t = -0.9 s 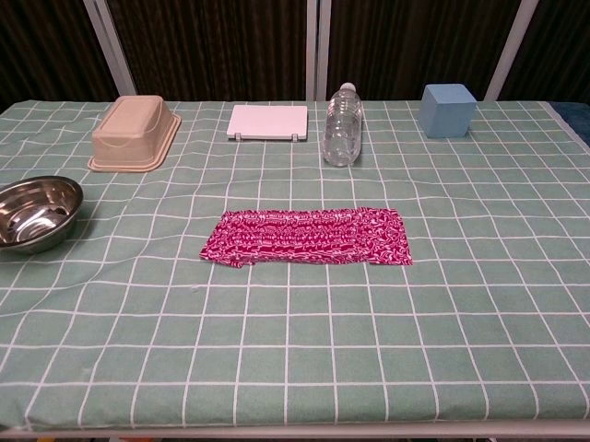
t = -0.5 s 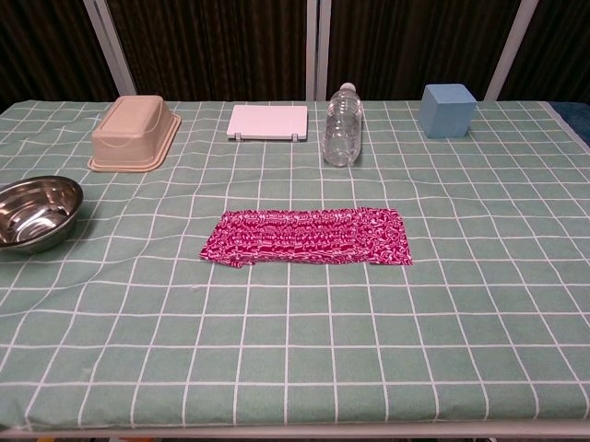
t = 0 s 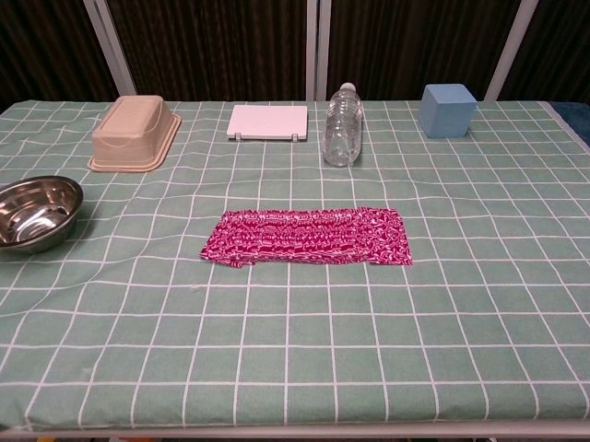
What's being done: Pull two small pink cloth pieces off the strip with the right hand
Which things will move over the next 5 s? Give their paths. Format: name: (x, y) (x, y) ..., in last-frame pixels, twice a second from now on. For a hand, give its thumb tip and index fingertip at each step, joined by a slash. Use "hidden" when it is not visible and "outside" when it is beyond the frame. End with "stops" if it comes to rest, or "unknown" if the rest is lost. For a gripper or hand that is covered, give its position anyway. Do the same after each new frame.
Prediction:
pink patterned cloth piece: (385, 236) (385, 236) (385, 236) (385, 236) (385, 236) (385, 236) (409, 237) (453, 240) (473, 242) (485, 243) (485, 243)
right robot hand: outside outside (588, 222)/(537, 166) (504, 262)/(435, 203) (459, 271)/(391, 215) (450, 275)/(383, 225) (475, 277)/(407, 228) (516, 279)/(444, 226) (507, 266)/(435, 211) (480, 261)/(412, 207) (458, 264)/(391, 214)

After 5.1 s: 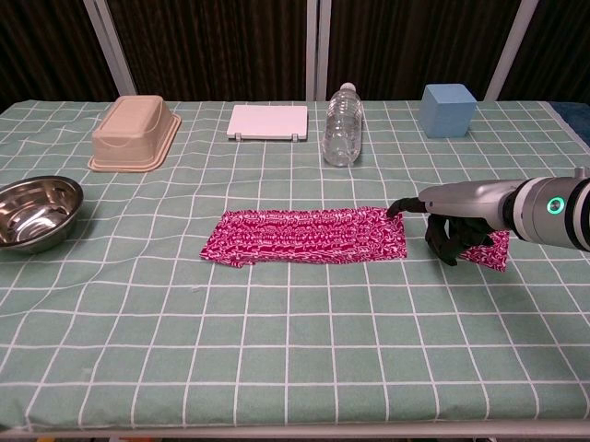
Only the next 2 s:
pink patterned cloth piece: (383, 234) (394, 240) (421, 274) (454, 301) (467, 311)
right robot hand: (454, 264)/(387, 215) (470, 279)/(399, 231) (510, 316)/(422, 262) (539, 311)/(451, 268) outside

